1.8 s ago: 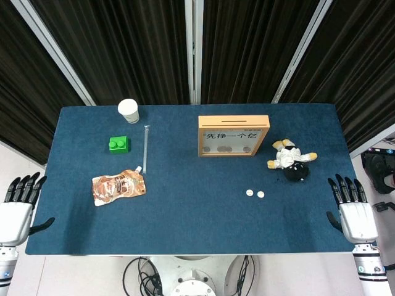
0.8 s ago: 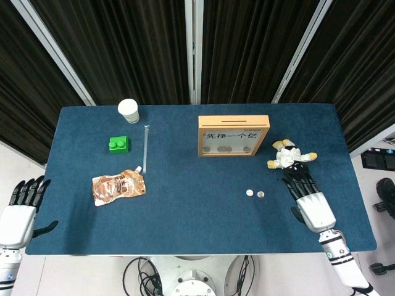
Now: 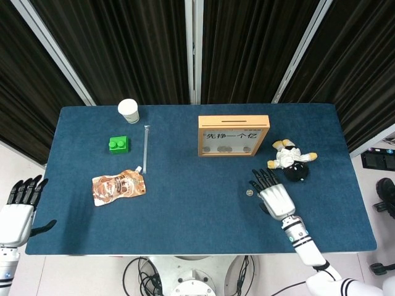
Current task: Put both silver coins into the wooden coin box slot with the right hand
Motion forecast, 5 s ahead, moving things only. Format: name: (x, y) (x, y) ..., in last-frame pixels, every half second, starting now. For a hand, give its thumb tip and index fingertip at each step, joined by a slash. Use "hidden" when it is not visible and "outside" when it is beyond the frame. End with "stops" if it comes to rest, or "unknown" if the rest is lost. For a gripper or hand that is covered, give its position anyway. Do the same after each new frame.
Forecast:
silver coin: (249, 192) (249, 192) (249, 192) (249, 192) (249, 192) (250, 193) (250, 194) (251, 195) (251, 195) (250, 190) (247, 163)
right robot hand: (260, 204)/(250, 181) (257, 201)/(248, 186) (257, 201)/(248, 188) (256, 199)/(248, 188) (254, 197)/(248, 188) (252, 196)/(247, 189) (251, 196)/(247, 190) (252, 197)/(248, 191) (252, 196)/(248, 191) (250, 192)/(248, 187) (249, 164)/(247, 160)

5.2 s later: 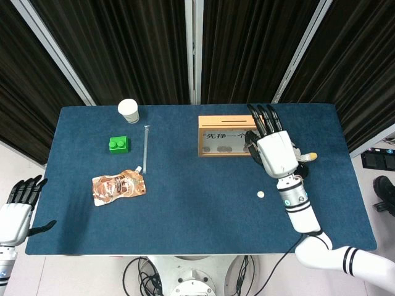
silver coin: (246, 146) (235, 120) (232, 120) (235, 121) (234, 121) (233, 127) (226, 149) stops
right robot hand: (248, 147)/(246, 143) (236, 123)/(235, 118) (232, 123)/(231, 118) (235, 123)/(234, 119) (234, 123)/(233, 119) (235, 123)/(233, 116) (236, 124)/(233, 104) (250, 140)/(245, 118) (291, 195)/(285, 173) (284, 203)/(276, 187) (270, 205)/(262, 189)

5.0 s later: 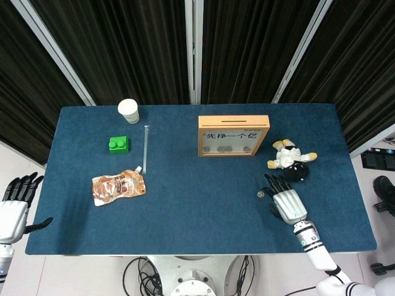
right robot hand: (270, 205)/(262, 189) (266, 202)/(259, 189) (265, 200)/(259, 191) stops

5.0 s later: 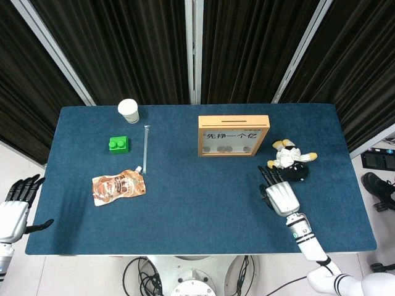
silver coin: (263, 197) (264, 192) (265, 164) (260, 125) (246, 117) (241, 120) (239, 121) hidden (231, 149) stops
right robot hand: (264, 198)/(262, 192) (265, 194)/(263, 190) (268, 167)/(266, 161) (262, 128)/(261, 122) (247, 119)/(246, 114) (241, 123)/(240, 117) (240, 124)/(239, 118) (241, 124)/(239, 119) (239, 122)/(237, 100) (250, 127)/(247, 98) (301, 183)/(299, 151)

